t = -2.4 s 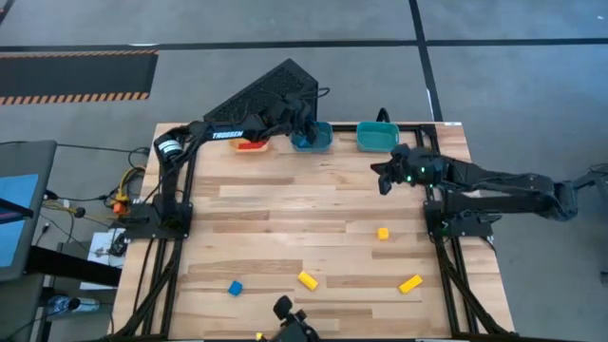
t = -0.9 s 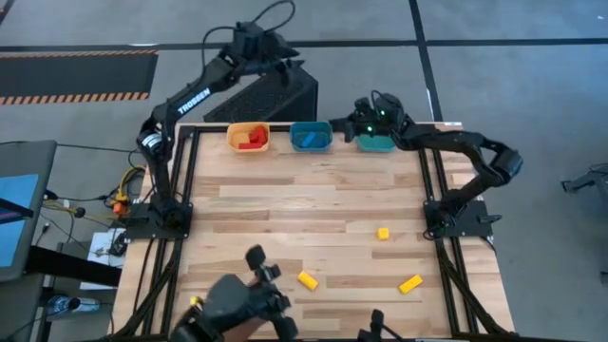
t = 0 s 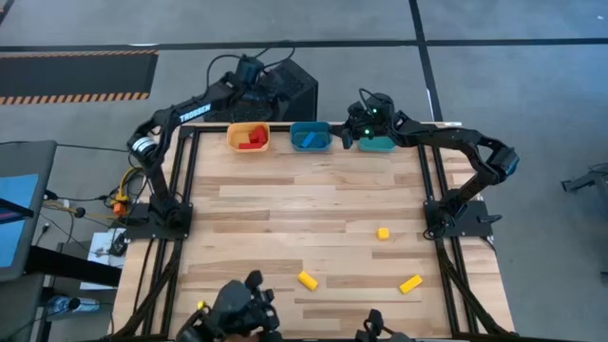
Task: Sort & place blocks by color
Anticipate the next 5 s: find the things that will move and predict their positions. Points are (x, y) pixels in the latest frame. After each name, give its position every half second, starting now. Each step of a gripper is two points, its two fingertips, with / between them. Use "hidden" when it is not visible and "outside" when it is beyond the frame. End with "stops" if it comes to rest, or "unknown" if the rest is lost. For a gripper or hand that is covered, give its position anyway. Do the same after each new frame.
robot's left gripper: (293, 100)/(296, 105) (275, 103)/(278, 108) (266, 138)/(270, 141) (273, 174)/(277, 178) (269, 165)/(273, 168) (265, 136)/(270, 140) (265, 116)/(269, 121) (264, 135)/(267, 139) (260, 201)/(264, 206) (236, 252)/(236, 261) (235, 258)/(230, 276)
robot's right gripper: (328, 130)/(328, 130) (322, 138)/(322, 137) (316, 169)/(316, 169) (310, 179)/(310, 178) (319, 161)/(319, 160) (337, 136)/(337, 135) (349, 114)/(349, 114) (354, 125)/(354, 125) (337, 187)/(337, 187) (323, 211)/(323, 211) (296, 234)/(296, 233)

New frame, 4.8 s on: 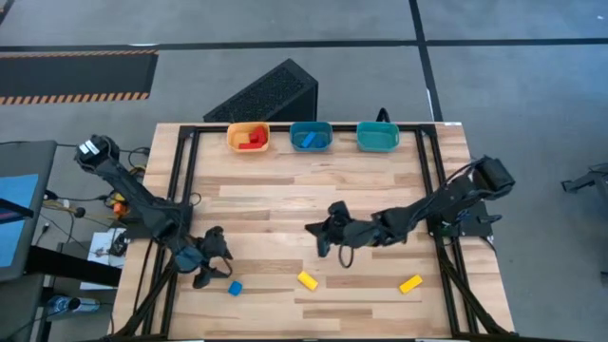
blue cube: (235, 288) (235, 288) (238, 285) (244, 276) (281, 198) hidden hidden (300, 142) stops
robot's left gripper: (233, 260)/(229, 276) (240, 269)/(233, 286) (244, 280)/(236, 296) (249, 271)/(247, 280) (284, 196)/(287, 203) (297, 140)/(302, 146) (301, 135)/(306, 139) (299, 129)/(307, 136) (303, 101)/(310, 109) (296, 97)/(300, 102) (311, 146)/(312, 150)
robot's right gripper: (306, 227)/(306, 227) (296, 240)/(296, 240) (299, 245)/(299, 245) (310, 241)/(311, 240) (349, 208)/(349, 207) (349, 191)/(349, 191) (353, 171)/(353, 171) (354, 168)/(354, 168) (357, 173)/(357, 173) (359, 169)/(359, 169) (361, 179)/(361, 179)

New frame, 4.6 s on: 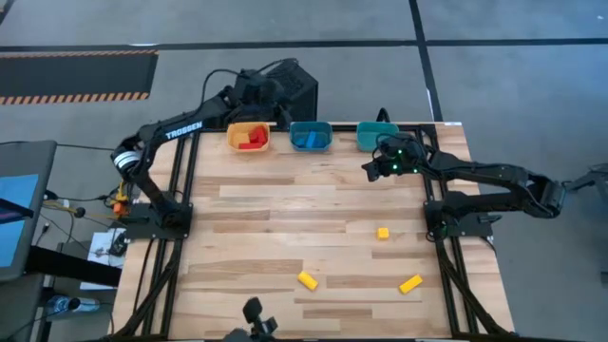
yellow cube: (383, 233) (383, 233) (383, 233) (383, 233) (383, 233) (383, 233) (383, 233) (381, 232) (374, 227) (353, 209) (345, 191)
robot's left gripper: (294, 102)/(297, 106) (316, 161)/(318, 165) (315, 211)/(319, 220) (303, 220)/(308, 233) (293, 222)/(298, 235) (295, 219)/(300, 232) (300, 215)/(306, 228) (300, 214)/(306, 227) (316, 197)/(323, 210) (333, 190)/(337, 208) (330, 181)/(337, 203)
robot's right gripper: (360, 167)/(360, 167) (363, 188)/(363, 188) (374, 221)/(375, 218) (381, 231)/(383, 225) (400, 256)/(404, 245) (390, 239)/(394, 225) (383, 240)/(384, 223) (380, 240)/(380, 227) (372, 237)/(373, 230) (352, 217)/(352, 211) (345, 199)/(343, 195)

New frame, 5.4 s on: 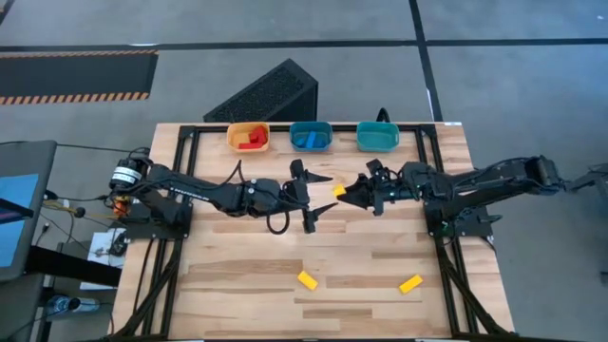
yellow cube: (339, 190) (333, 192) (337, 179) (333, 140) (362, 127) (368, 132) (386, 139) stops
robot's left gripper: (332, 179)/(338, 201) (333, 178)/(337, 200) (336, 171)/(338, 178) (332, 140)/(336, 146) (361, 131)/(364, 134) (370, 135)/(375, 137) (374, 123)/(379, 127) (368, 95)/(371, 100) (357, 148)/(358, 150) (326, 178)/(327, 180) (344, 205)/(347, 213)
robot's right gripper: (338, 197)/(336, 194) (331, 199)/(329, 197) (338, 191)/(334, 188) (346, 161)/(347, 158) (363, 140)/(366, 138) (371, 133)/(374, 133) (373, 161)/(377, 160) (393, 206)/(399, 202) (398, 235)/(402, 228) (423, 278)/(422, 267) (424, 291)/(419, 275)

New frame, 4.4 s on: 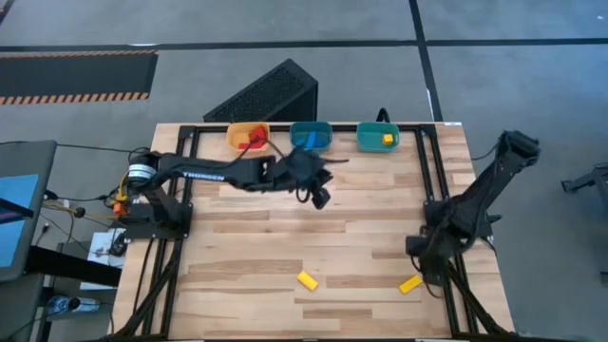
long yellow block: (410, 283) (409, 284) (405, 284) (400, 283) (397, 287) (395, 290) (386, 280) (369, 250) (351, 231) (353, 213) (363, 199)
robot's left gripper: (331, 172)/(333, 174) (341, 204)/(343, 209) (344, 195)/(348, 209) (343, 190)/(349, 203) (344, 194)/(349, 207) (343, 202)/(349, 214) (344, 201)/(349, 214) (352, 182)/(352, 197) (351, 176)/(347, 190) (354, 187)/(350, 202) (361, 175)/(358, 190)
robot's right gripper: (419, 272)/(419, 262) (425, 294)/(420, 278) (417, 281)/(414, 264) (412, 284)/(404, 268) (406, 293)/(394, 280) (405, 292)/(394, 279) (399, 288)/(396, 282) (374, 261)/(377, 256) (353, 241)/(357, 238) (355, 223)/(359, 218) (367, 209)/(370, 203)

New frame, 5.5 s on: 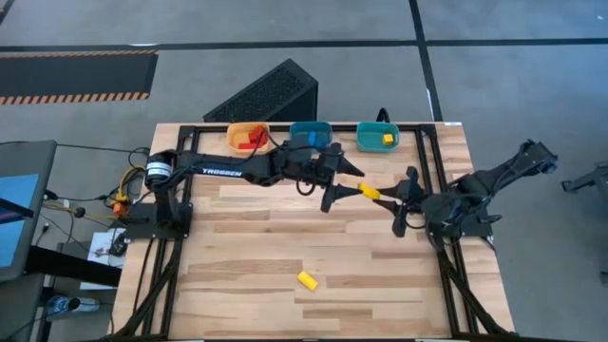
long yellow block: (369, 191) (367, 188) (366, 181) (364, 176) (362, 170) (354, 145) (371, 130) (376, 126) (374, 128) (371, 130) (368, 130)
robot's left gripper: (364, 176)/(363, 191) (364, 178)/(364, 190) (362, 167)/(362, 180) (361, 169)/(360, 178) (358, 164)/(358, 169) (351, 139)/(352, 143) (368, 123)/(369, 127) (377, 122)/(378, 126) (373, 122)/(374, 125) (368, 129)/(370, 132) (364, 125)/(366, 128)
robot's right gripper: (374, 199)/(376, 193) (372, 196)/(374, 189) (370, 188)/(372, 181) (369, 185)/(372, 179) (367, 179)/(370, 173) (370, 155)/(378, 149) (370, 152)/(378, 148) (371, 159)/(378, 157) (362, 157)/(367, 155) (362, 181)/(367, 179) (364, 175)/(368, 174)

